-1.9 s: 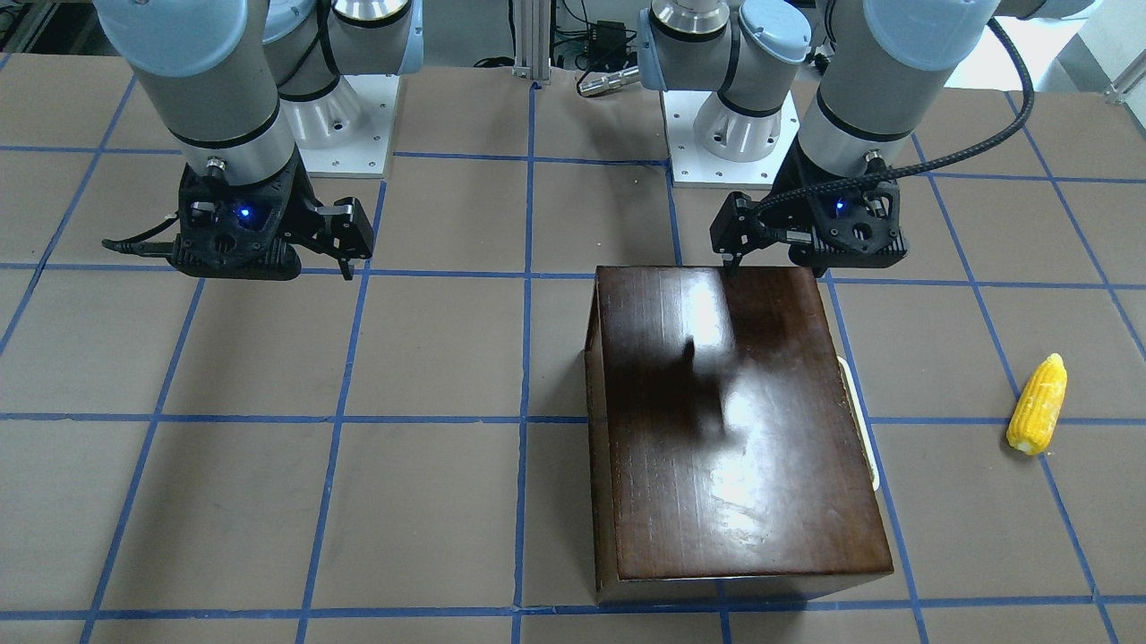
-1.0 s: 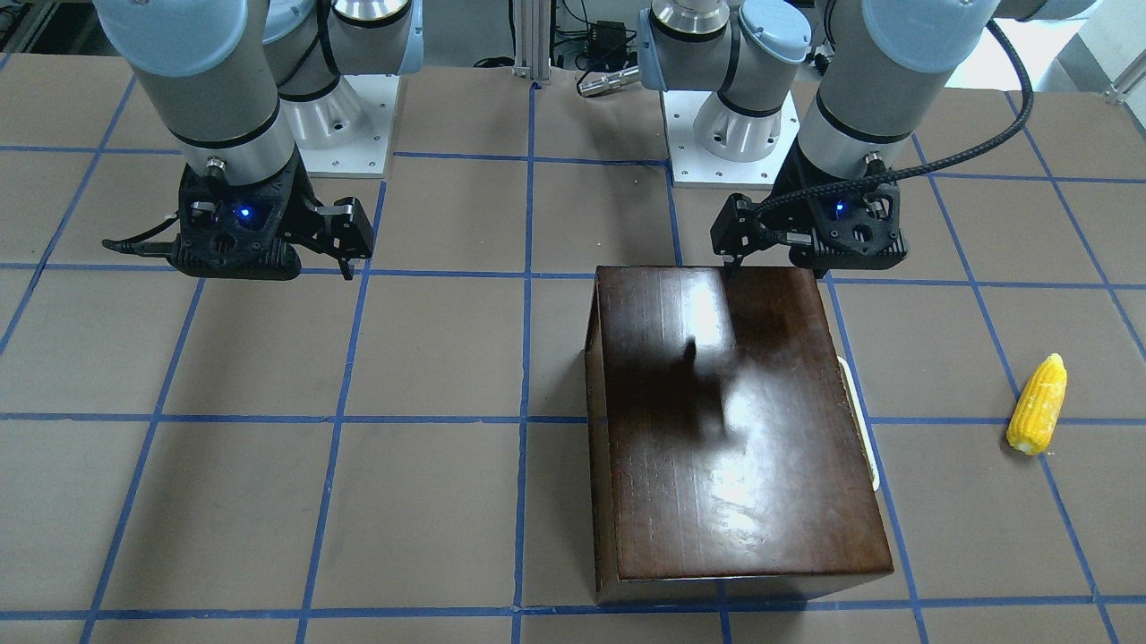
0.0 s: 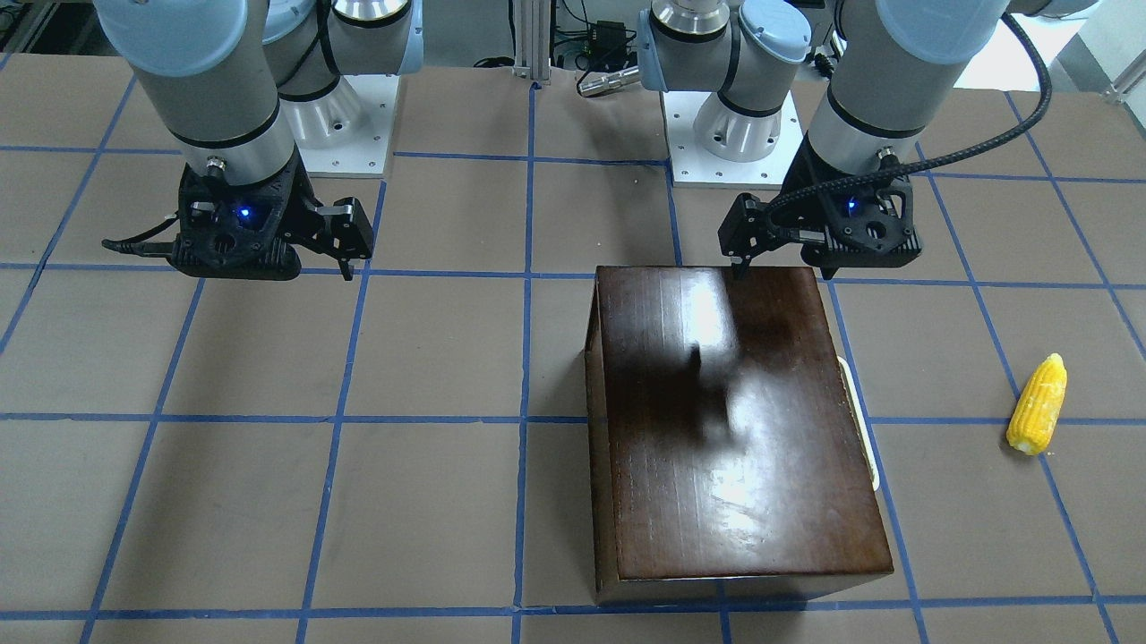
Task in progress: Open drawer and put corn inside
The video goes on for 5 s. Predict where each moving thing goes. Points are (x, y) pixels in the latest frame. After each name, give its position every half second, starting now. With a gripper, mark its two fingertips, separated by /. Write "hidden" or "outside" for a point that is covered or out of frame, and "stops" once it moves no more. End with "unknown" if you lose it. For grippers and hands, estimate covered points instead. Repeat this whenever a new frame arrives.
robot's left gripper: (817, 276)/(737, 276) (818, 275)/(738, 275) (832, 280)/(752, 283) (901, 307)/(821, 310) (954, 319)/(877, 322) (979, 339)/(913, 338) (951, 380)/(889, 369) (936, 412)/(878, 398) (921, 425)/(866, 410) (915, 428)/(863, 417) (907, 428)/(856, 419)

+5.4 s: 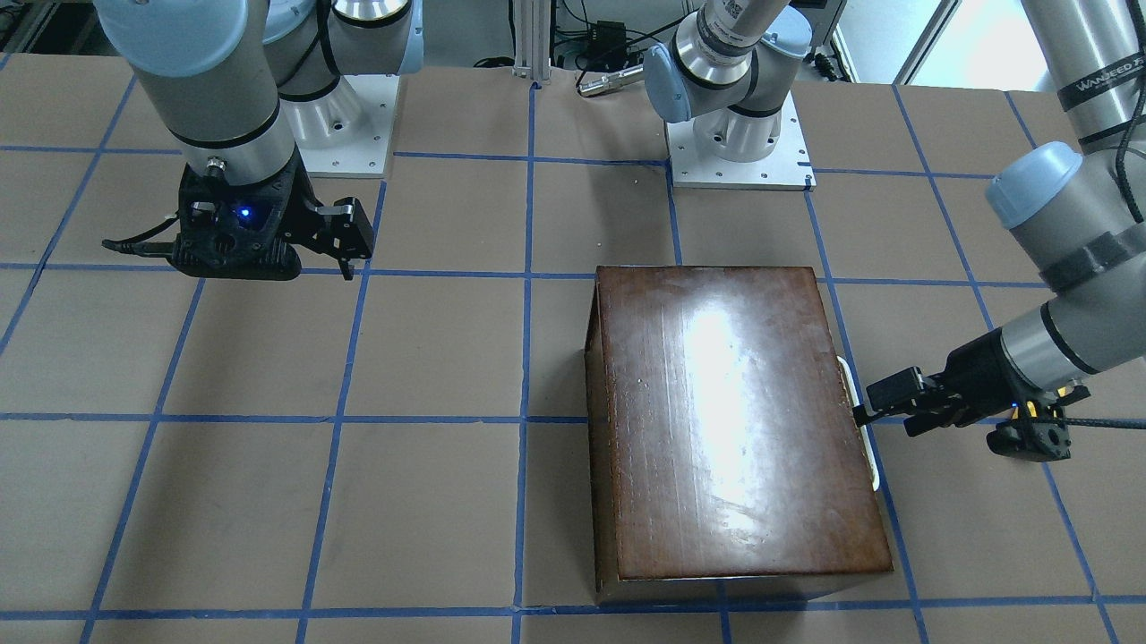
wooden drawer with white handle: (740, 429) (740, 429) (741, 429) (746, 429) (755, 429) (771, 429) (786, 429) (798, 429) (812, 429) (826, 429) (834, 429)
robot's left gripper: (901, 429)/(851, 420) (896, 431)/(846, 422) (892, 432)/(843, 423) (899, 434)/(849, 424) (917, 436)/(866, 423) (935, 437)/(885, 424) (947, 439)/(897, 424) (964, 439)/(913, 425) (977, 439)/(925, 425) (992, 440)/(938, 426) (999, 439)/(945, 425)

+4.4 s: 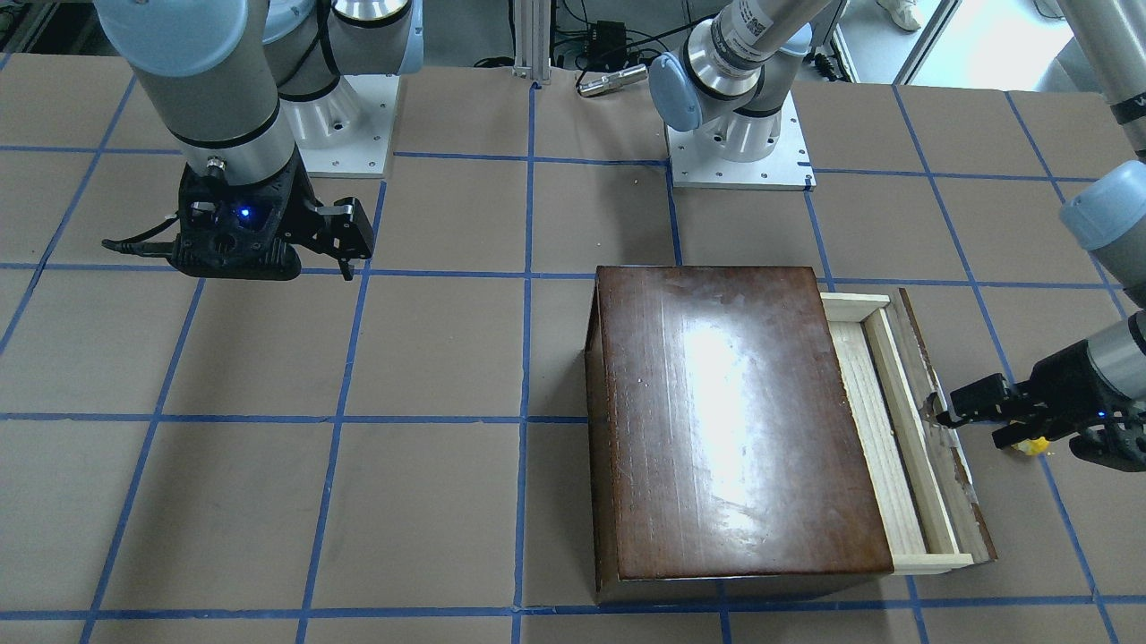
yellow corn cob: (1037, 404) (1037, 404) (1037, 404) (1037, 404) (1037, 404) (1037, 404) (1037, 405) (1041, 408) (1047, 411) (1063, 412) (1086, 409)
robot's left gripper: (991, 440)/(937, 426) (998, 439)/(945, 426) (1022, 436)/(965, 423) (1080, 434)/(1011, 416) (1109, 433)/(1038, 398) (1116, 427)/(1055, 382) (1104, 441)/(1047, 395) (1077, 439)/(1026, 393) (1054, 430)/(1027, 407) (1076, 437)/(1048, 418) (1101, 433)/(1074, 420)

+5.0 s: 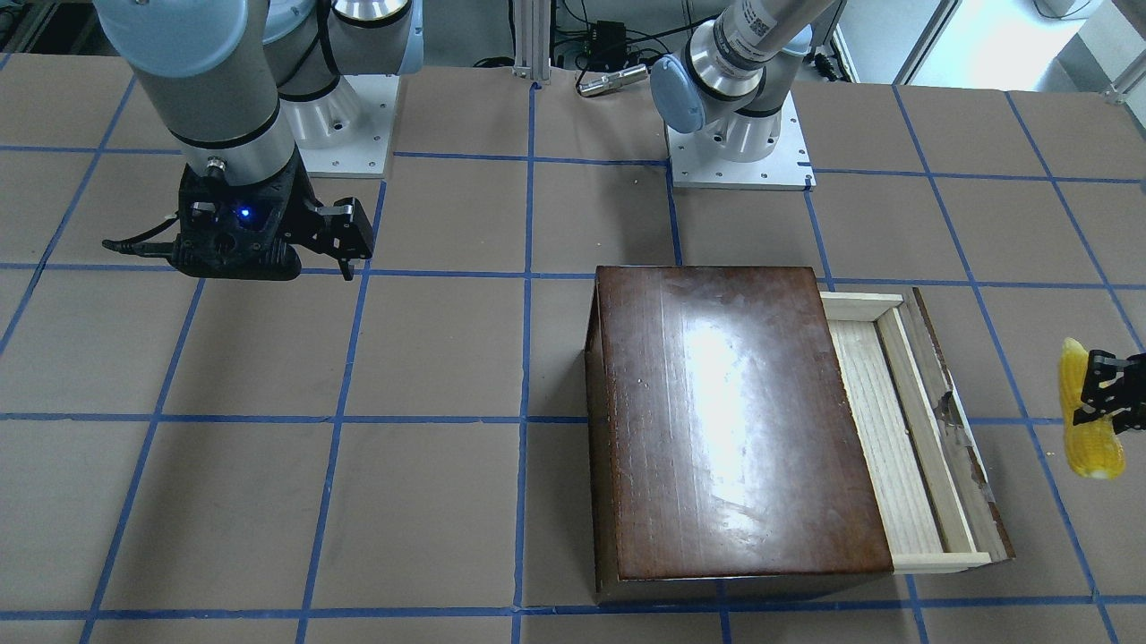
yellow corn cob: (1087, 410) (1038, 398) (991, 393) (948, 401) (904, 408) (891, 419) (885, 428) stops
robot's left gripper: (1101, 433)/(1074, 420) (1071, 420)/(1049, 413) (996, 412)/(974, 408) (934, 421)/(915, 417) (909, 430)/(892, 426) (900, 438)/(881, 434) (920, 440)/(866, 428) (943, 431)/(875, 416) (973, 404)/(895, 387) (937, 365)/(850, 357) (851, 328)/(762, 327)

